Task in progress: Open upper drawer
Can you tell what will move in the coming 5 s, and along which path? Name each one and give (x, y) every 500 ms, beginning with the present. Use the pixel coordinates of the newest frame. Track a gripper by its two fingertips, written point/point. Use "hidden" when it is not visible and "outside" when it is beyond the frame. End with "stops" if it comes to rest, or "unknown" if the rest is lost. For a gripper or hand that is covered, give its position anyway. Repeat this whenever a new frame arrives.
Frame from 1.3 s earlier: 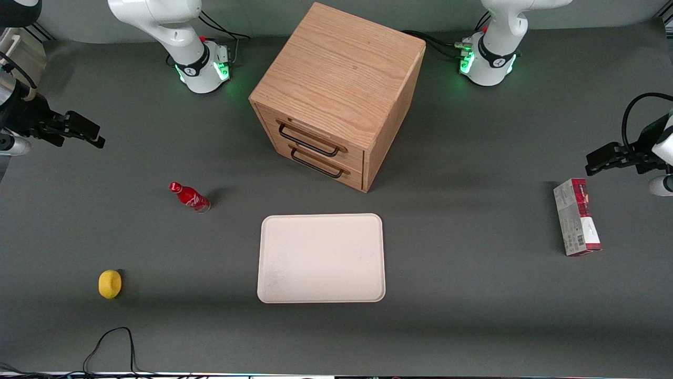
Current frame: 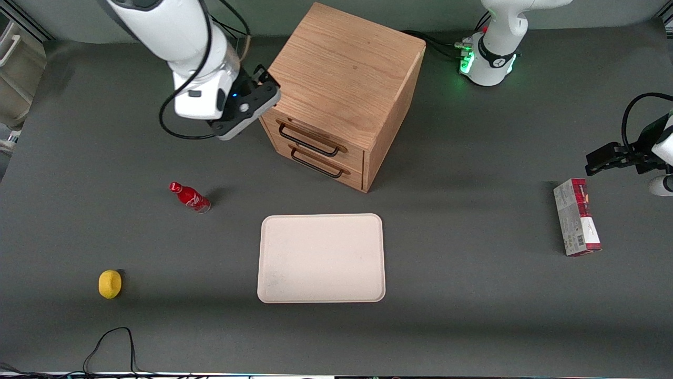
wooden upper drawer: (329, 104) (329, 104) (329, 104) (329, 104) (329, 104) (329, 104) (317, 126) (304, 147) (294, 165) (289, 173) (288, 175)
gripper: (240, 130)/(272, 105) (264, 143)/(290, 114) (282, 160)/(304, 133) (285, 164)/(307, 138) (286, 169)/(307, 144) (286, 173)/(307, 148) (275, 197)/(297, 171) (259, 220)/(282, 195) (239, 236)/(263, 211) (224, 245)/(250, 220) (155, 223)/(188, 207)

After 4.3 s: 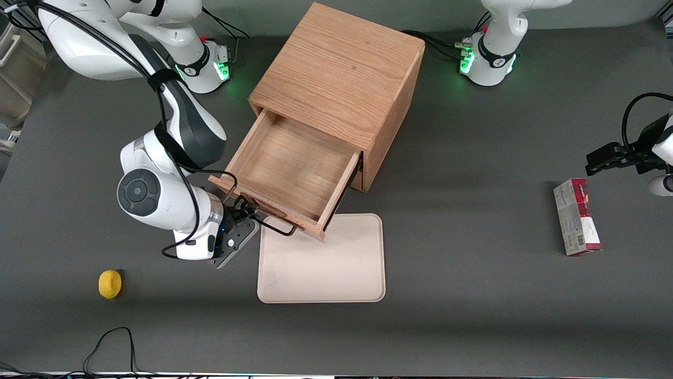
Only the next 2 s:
gripper: (230, 242)/(255, 217) (194, 236)/(223, 214) (91, 190)/(126, 193) (62, 167)/(96, 175) (57, 137)/(93, 144)

